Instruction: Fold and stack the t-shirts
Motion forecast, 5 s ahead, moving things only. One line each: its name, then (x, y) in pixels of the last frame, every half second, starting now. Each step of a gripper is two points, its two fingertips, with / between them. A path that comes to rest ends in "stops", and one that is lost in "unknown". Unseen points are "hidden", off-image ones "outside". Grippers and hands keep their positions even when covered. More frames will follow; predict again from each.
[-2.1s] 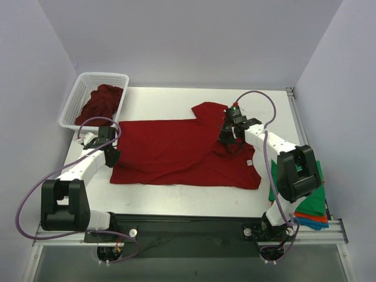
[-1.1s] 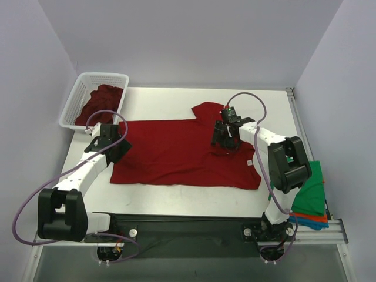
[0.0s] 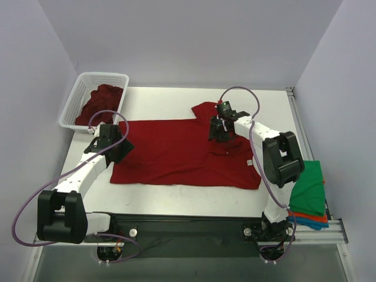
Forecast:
red t-shirt: (188, 151) (188, 151) (188, 151) (188, 151) (188, 151) (188, 151) (188, 151) (186, 153) (188, 159) stops
robot's left gripper: (124, 157)/(133, 147) (124, 157)/(133, 147) (125, 157)/(134, 148) (125, 158)/(134, 149) (125, 160)/(134, 151) (132, 162)/(141, 154) (131, 167)/(135, 162) (126, 169)/(131, 163) (118, 184)/(125, 175) (119, 133)/(128, 125) (123, 128)/(131, 123)
robot's right gripper: (210, 140)/(215, 141) (209, 141)/(215, 142) (210, 146)/(213, 146) (208, 147)/(209, 147) (199, 145)/(206, 144) (208, 145)/(222, 146) (228, 173)/(240, 178) (232, 170)/(243, 178) (237, 183)/(247, 192) (231, 140)/(242, 147) (224, 127)/(234, 132)

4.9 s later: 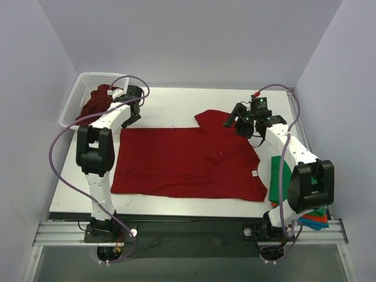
red t-shirt: (190, 161) (190, 161) (190, 161) (190, 160) (190, 160) (190, 160) (190, 160) (190, 155) (190, 152) (189, 156) (189, 160)
robot's left gripper: (123, 126)/(131, 121) (125, 132)/(132, 128) (129, 128)/(129, 128) (130, 127)/(130, 127) (130, 126)/(130, 126) (131, 125)/(131, 125) (131, 125)/(131, 125) (131, 116)/(131, 116) (131, 120)/(131, 120) (127, 122)/(127, 122) (127, 131)/(127, 131)
robot's right gripper: (224, 126)/(234, 132) (224, 127)/(234, 132) (225, 128)/(234, 134) (231, 117)/(239, 121) (230, 110)/(236, 114) (227, 112)/(229, 113) (231, 113)/(231, 113) (240, 103)/(240, 103) (247, 108)/(247, 108) (250, 127)/(250, 127) (250, 142)/(250, 142)

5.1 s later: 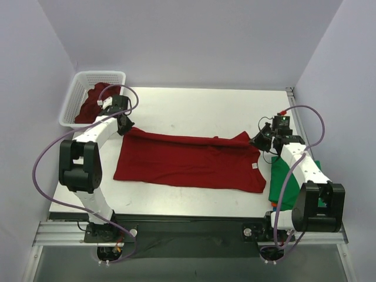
robot's left gripper: (127, 130)/(127, 130) (125, 134)/(125, 134) (125, 140)/(125, 140) (123, 152)/(128, 147) (127, 147)/(134, 141) (132, 148)/(138, 143) (133, 147)/(138, 143) (133, 146)/(138, 142) (136, 146)/(141, 141) (161, 144)/(169, 141) (202, 154)/(213, 155)
robot's right gripper: (251, 143)/(251, 143) (251, 148)/(251, 148) (252, 154)/(252, 154) (247, 166)/(250, 168) (235, 147)/(244, 152) (225, 137)/(234, 140) (219, 147)/(220, 147) (218, 154)/(218, 154) (208, 169)/(213, 170) (226, 148)/(236, 152) (236, 151)/(245, 154)

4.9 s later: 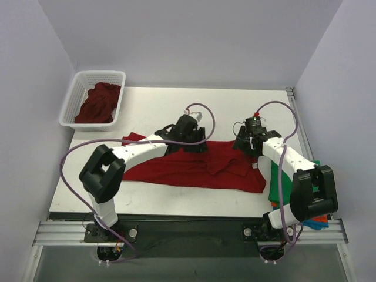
robot's left gripper: (197, 148)/(207, 149) (206, 159)/(217, 161) (202, 157)/(213, 159) (192, 151)/(203, 152) (199, 168)/(210, 169) (207, 174)/(216, 175) (214, 170)/(215, 171) (208, 170)/(209, 170) (198, 169)/(206, 170) (180, 171)/(184, 171) (199, 178)/(205, 178)
robot's right gripper: (236, 149)/(244, 153) (235, 159)/(242, 161) (234, 167)/(234, 167) (230, 179)/(232, 179) (236, 172)/(240, 174) (242, 170)/(246, 171) (242, 170)/(246, 171) (243, 172)/(247, 173) (241, 174)/(245, 175) (239, 168)/(242, 169) (230, 130)/(235, 131)

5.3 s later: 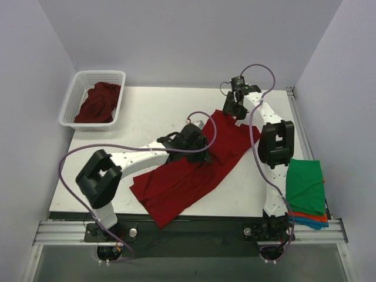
red t-shirt: (196, 167) (196, 167) (201, 162) (206, 157) (207, 154) (207, 151) (205, 148) stops
robot's left gripper: (203, 160)/(211, 160) (175, 179)/(181, 180) (182, 191)/(189, 191) (206, 157)/(213, 155) (197, 118)/(203, 115) (198, 121)/(204, 119) (183, 119)/(191, 114) (171, 121)/(180, 116) (159, 172)/(168, 169) (164, 191)/(172, 190) (169, 195)/(175, 194)
robot's right gripper: (227, 116)/(235, 119) (223, 141)/(231, 144) (219, 136)/(228, 137) (212, 114)/(225, 117) (224, 113)/(236, 117) (227, 126)/(232, 128) (214, 115)/(225, 118) (216, 109)/(229, 111) (185, 139)/(193, 138) (180, 139)/(188, 138) (178, 139)/(185, 139)

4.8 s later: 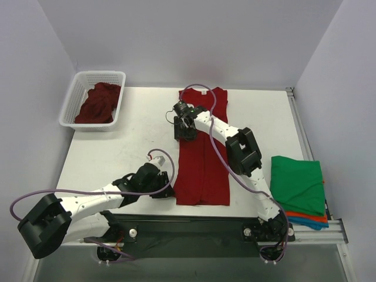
robot's left gripper: (169, 193)/(175, 192) (176, 196)/(176, 196) (178, 203)/(178, 203) (180, 204)/(180, 204) (178, 206)/(178, 206) (178, 201)/(179, 200) (169, 193)/(178, 189) (180, 138)/(188, 135) (194, 127)/(202, 125) stops
robot's right gripper: (178, 140)/(186, 139) (178, 139)/(184, 139) (178, 138)/(183, 139) (178, 138)/(183, 138) (178, 138)/(183, 138) (177, 138)/(183, 138) (174, 135)/(186, 136) (212, 146)/(225, 149) (217, 200)/(228, 202) (219, 202)/(220, 202) (226, 198)/(227, 198)

